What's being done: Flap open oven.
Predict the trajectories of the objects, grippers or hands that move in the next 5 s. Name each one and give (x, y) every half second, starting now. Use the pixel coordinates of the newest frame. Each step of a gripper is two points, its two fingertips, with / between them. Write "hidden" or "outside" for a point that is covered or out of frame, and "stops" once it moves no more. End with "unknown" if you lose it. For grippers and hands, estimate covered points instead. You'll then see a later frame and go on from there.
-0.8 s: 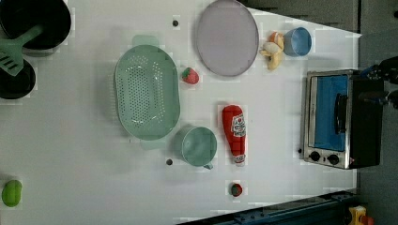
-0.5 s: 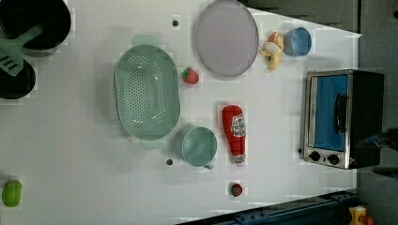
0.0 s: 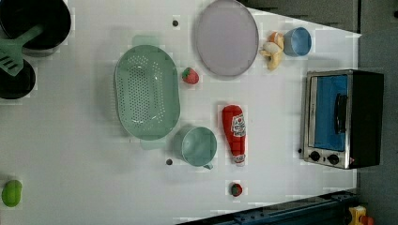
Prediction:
blue oven door with black handle: (331, 113) (331, 113) (331, 113) (331, 113) (331, 113) (331, 113) (331, 113) (324, 113) (311, 112) (298, 112) (295, 111)
robot gripper: outside outside (367, 127)/(368, 131) (364, 117)/(365, 120) (353, 114)/(353, 117) (342, 115)/(342, 118) (339, 116)/(339, 119) (323, 114)/(323, 118) (303, 113)/(303, 116) (288, 112)/(288, 115) (283, 107)/(283, 110)

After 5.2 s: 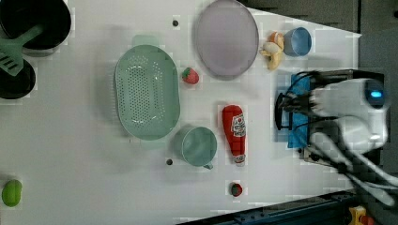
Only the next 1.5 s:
robot gripper: (282, 103)/(282, 107) (354, 92)/(354, 96) (381, 105)/(383, 110) (382, 111)/(385, 116)

